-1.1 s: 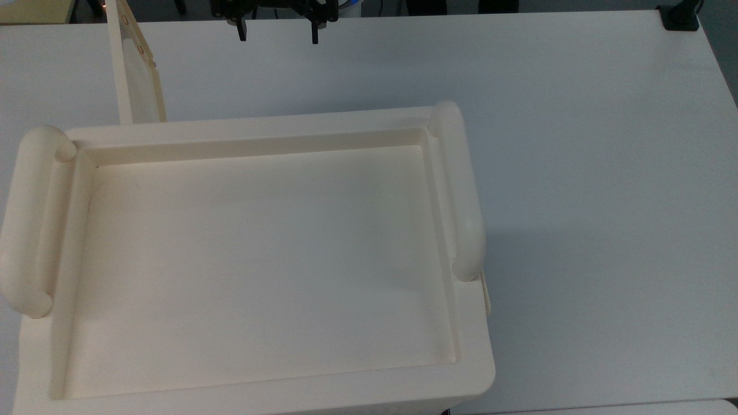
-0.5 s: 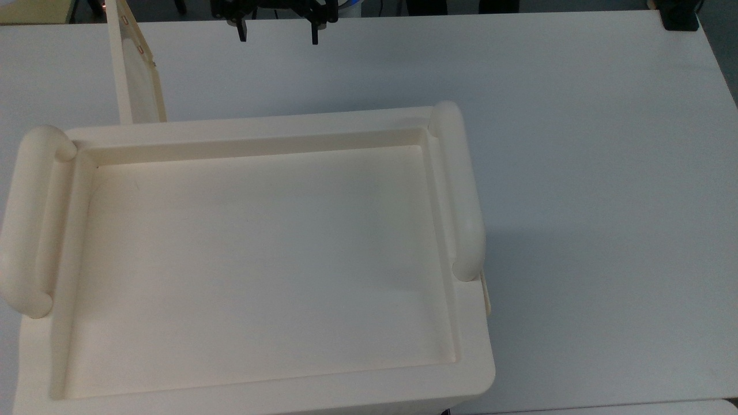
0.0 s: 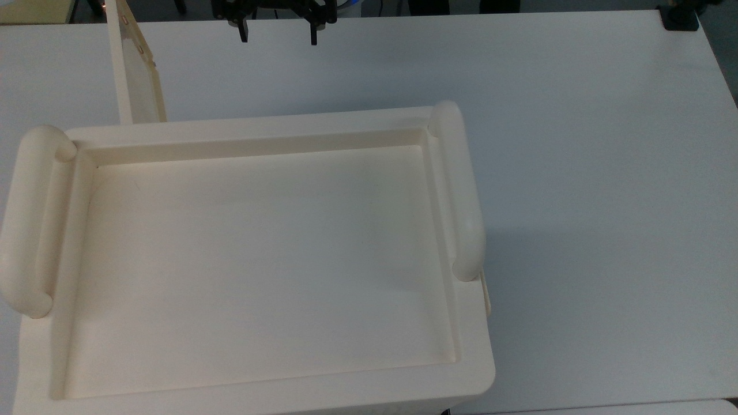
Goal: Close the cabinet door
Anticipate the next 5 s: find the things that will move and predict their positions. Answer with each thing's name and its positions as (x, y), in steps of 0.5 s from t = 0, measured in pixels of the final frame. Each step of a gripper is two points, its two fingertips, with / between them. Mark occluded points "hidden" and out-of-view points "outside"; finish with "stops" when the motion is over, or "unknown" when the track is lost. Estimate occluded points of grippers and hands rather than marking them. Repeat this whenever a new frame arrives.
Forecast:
cream cabinet door: (143, 98) (143, 98) (143, 98) (143, 98) (143, 98) (156, 100) (219, 121) (263, 150) hidden hidden hidden
gripper: (250, 40)/(311, 44) (276, 48)/(287, 49) (267, 41)/(267, 41) outside outside (82, 2)/(82, 3) (197, 20)/(198, 20) (240, 49)/(241, 49) (284, 80)/(284, 80) (302, 135)/(303, 135) (301, 166)/(302, 166)

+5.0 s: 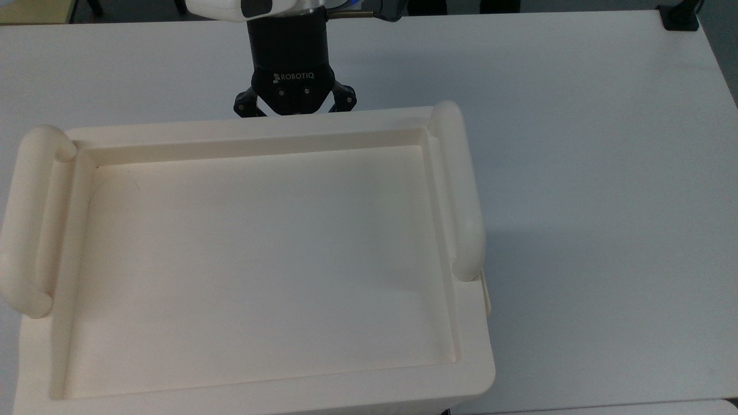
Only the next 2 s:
gripper: (301, 168)/(301, 168) (299, 173)/(300, 173) (301, 174)/(302, 174) (296, 114)/(297, 114) (273, 80)/(296, 82)

